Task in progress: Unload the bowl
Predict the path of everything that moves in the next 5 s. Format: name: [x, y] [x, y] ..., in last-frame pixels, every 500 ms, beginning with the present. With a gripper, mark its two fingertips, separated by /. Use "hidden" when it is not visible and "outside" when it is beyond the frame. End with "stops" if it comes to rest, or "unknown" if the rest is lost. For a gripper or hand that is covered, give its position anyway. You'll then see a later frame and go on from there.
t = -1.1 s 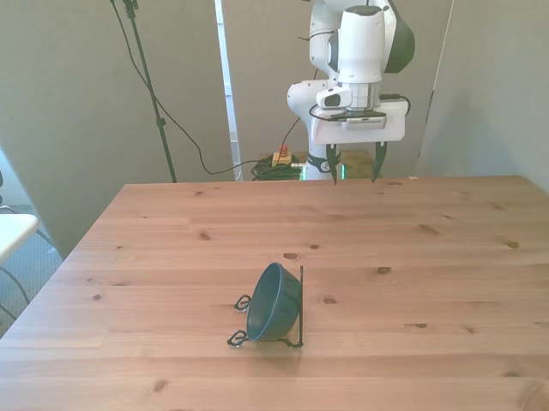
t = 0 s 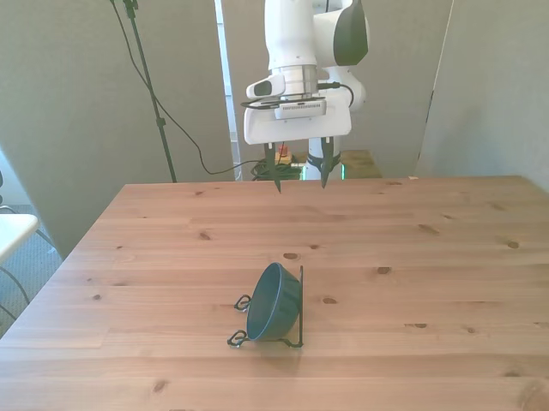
blue bowl: [274, 303] [274, 303] [274, 303] [274, 303] [274, 303] [274, 303] [274, 303] [274, 302] [269, 299] [256, 285] [280, 253]
gripper: [281, 190]/[321, 185] [248, 224]/[292, 216] [238, 260]/[282, 241] [258, 281]/[296, 253] [257, 282]/[291, 251] [272, 290]/[299, 255] [276, 292]/[301, 263] [276, 269]/[291, 254] [274, 265]/[275, 264] [268, 250]/[269, 250] [299, 217]/[299, 217]

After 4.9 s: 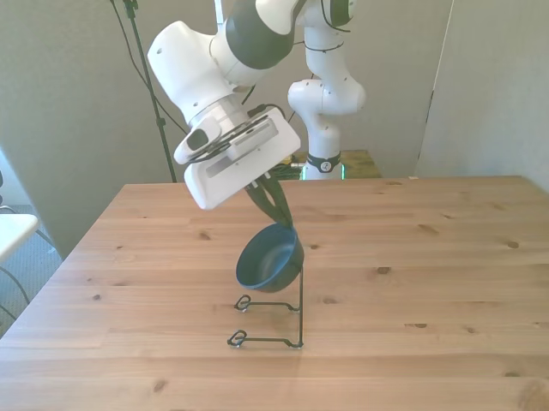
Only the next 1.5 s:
blue bowl: [270, 259] [312, 240] [328, 247] [323, 251]
gripper: [289, 224]/[289, 224] [333, 212]/[333, 212] [350, 229]/[350, 229] [346, 239]/[346, 239]

